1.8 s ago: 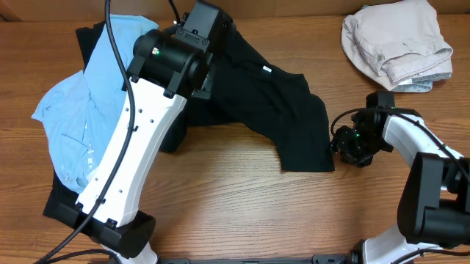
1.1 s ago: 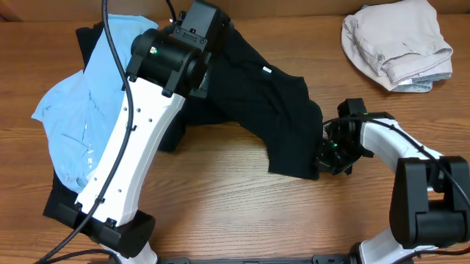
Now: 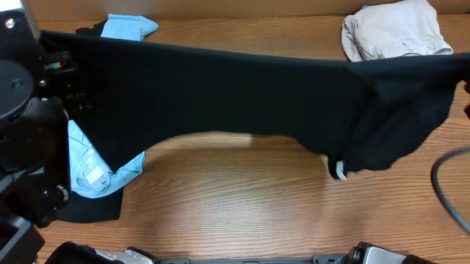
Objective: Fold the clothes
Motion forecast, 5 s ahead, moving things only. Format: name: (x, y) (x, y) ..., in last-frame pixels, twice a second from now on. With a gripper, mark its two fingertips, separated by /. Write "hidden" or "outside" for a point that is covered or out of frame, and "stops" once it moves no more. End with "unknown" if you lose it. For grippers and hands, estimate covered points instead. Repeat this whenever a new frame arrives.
black t-shirt: (253, 101) (246, 126) (269, 78) (292, 30) (290, 33) (272, 68) (263, 101) (259, 119) (257, 118) stops
robot's left gripper: (37, 43)/(37, 43) (42, 31)/(43, 31) outside outside (136, 42)/(136, 42) (151, 72)/(151, 72) (145, 135)/(145, 135) (149, 170)/(149, 170) (156, 135)/(156, 135) (161, 128)/(161, 128) (146, 131)/(180, 124)
robot's right gripper: outside outside outside outside (398, 42)/(398, 42) (387, 95)/(387, 95) (370, 167)/(370, 167) (382, 182)/(382, 182) (373, 132)/(374, 132) (352, 115)/(353, 115) (342, 105)/(365, 116)

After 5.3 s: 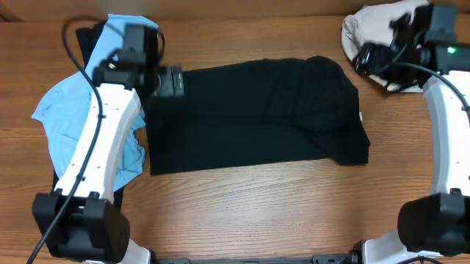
robot's left gripper: (137, 77)/(176, 75) (140, 55)/(175, 56) (129, 67)/(159, 64) (138, 73)/(160, 71) (140, 73)/(160, 71) (143, 76)/(163, 73) (152, 78)/(154, 77) (154, 81)/(154, 81) stops
robot's right gripper: (354, 55)/(383, 63) (325, 43)/(352, 42) (314, 54)/(335, 52) (314, 55)/(333, 53) (313, 54)/(332, 52) (313, 54)/(332, 52) (315, 52)/(331, 50) (312, 42)/(333, 40) (304, 64)/(325, 62) (315, 75)/(315, 75) (303, 108)/(315, 109)

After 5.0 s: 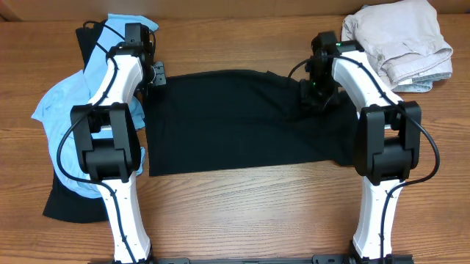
black t-shirt: (254, 121) (254, 121) (254, 121) (254, 121) (254, 121) (254, 120) (252, 109) (251, 113) (251, 118) (254, 126) (258, 129)
robot's left gripper: (153, 84)/(154, 84) (153, 84)/(153, 84) (153, 84)/(153, 84) (153, 84)/(153, 84) (153, 84)/(153, 84) (152, 85)/(152, 85) (145, 65)/(145, 65) (139, 58)/(139, 57) (146, 85)/(146, 85) (160, 116)/(160, 116) (164, 117)/(164, 117)
robot's right gripper: (303, 108)/(315, 109) (308, 50)/(326, 52) (312, 62)/(332, 63) (317, 77)/(335, 77) (322, 81)/(328, 81) (327, 66)/(327, 66) (333, 45)/(333, 45) (340, 59)/(340, 59) (347, 83)/(347, 83) (350, 112)/(350, 112) (340, 138)/(355, 142)

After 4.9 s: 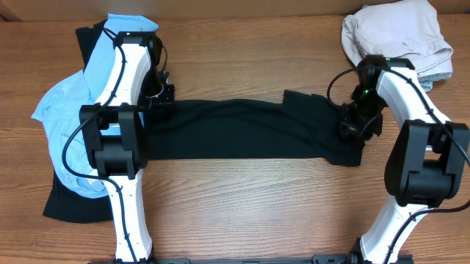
black t-shirt: (258, 129) (258, 129) (258, 129) (257, 128) (254, 127) (252, 125) (252, 125) (253, 117) (254, 104) (253, 104) (255, 116)
robot's left gripper: (164, 118)/(164, 118) (165, 113)/(165, 113) (165, 107)/(166, 107) (166, 106)/(166, 106) (164, 87)/(164, 87) (162, 81)/(162, 81) (162, 82)/(162, 82) (161, 76)/(161, 76) (156, 42)/(156, 42) (153, 62)/(153, 62) (154, 82)/(154, 82)
robot's right gripper: (342, 140)/(353, 143) (339, 95)/(359, 100) (321, 95)/(338, 96) (321, 100)/(329, 101) (330, 66)/(330, 66) (322, 85)/(335, 86) (322, 102)/(326, 102) (328, 69)/(328, 69) (335, 21)/(335, 21) (345, 56)/(345, 56) (347, 111)/(347, 111)

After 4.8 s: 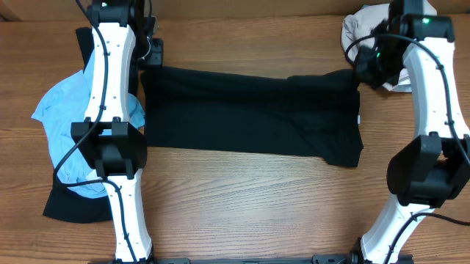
black t-shirt: (253, 114) (257, 120) (257, 120) (257, 120) (257, 120) (257, 120) (257, 120) (257, 120) (256, 120) (253, 121) (240, 122)
robot's left gripper: (151, 69)/(151, 69) (148, 97)/(163, 98) (137, 91)/(172, 91) (124, 59)/(164, 59) (142, 92)/(174, 93) (148, 111)/(178, 113) (147, 114)/(176, 116) (147, 117)/(171, 118) (161, 122)/(161, 122) (162, 126)/(162, 126) (144, 113)/(144, 113)
robot's right gripper: (356, 83)/(356, 83) (343, 123)/(345, 124) (342, 112)/(362, 118) (349, 94)/(371, 100) (348, 95)/(372, 102) (347, 96)/(372, 102) (348, 95)/(372, 102) (348, 93)/(372, 100) (347, 78)/(371, 85) (343, 84)/(367, 91) (343, 87)/(366, 94)

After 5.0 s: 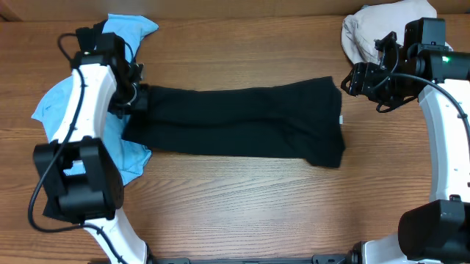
black t-shirt: (240, 122) (237, 121) (263, 122) (263, 122) (263, 122) (263, 122) (263, 122) (264, 122) (274, 124) (298, 126) (269, 122)
robot's left gripper: (144, 113)/(144, 113) (165, 97)/(166, 97) (232, 109)/(233, 109) (223, 109)/(254, 121) (228, 119)/(252, 137) (219, 118)/(247, 134) (186, 91)/(218, 100) (175, 83)/(209, 90) (170, 84)/(204, 91) (162, 83)/(197, 90) (162, 83)/(197, 89)
robot's right gripper: (343, 87)/(366, 94) (342, 87)/(367, 94) (342, 90)/(367, 97) (342, 90)/(367, 98) (339, 95)/(364, 102) (318, 123)/(340, 131) (313, 123)/(334, 130) (299, 126)/(311, 130) (325, 129)/(326, 129) (338, 103)/(338, 103) (216, 133)/(237, 127)

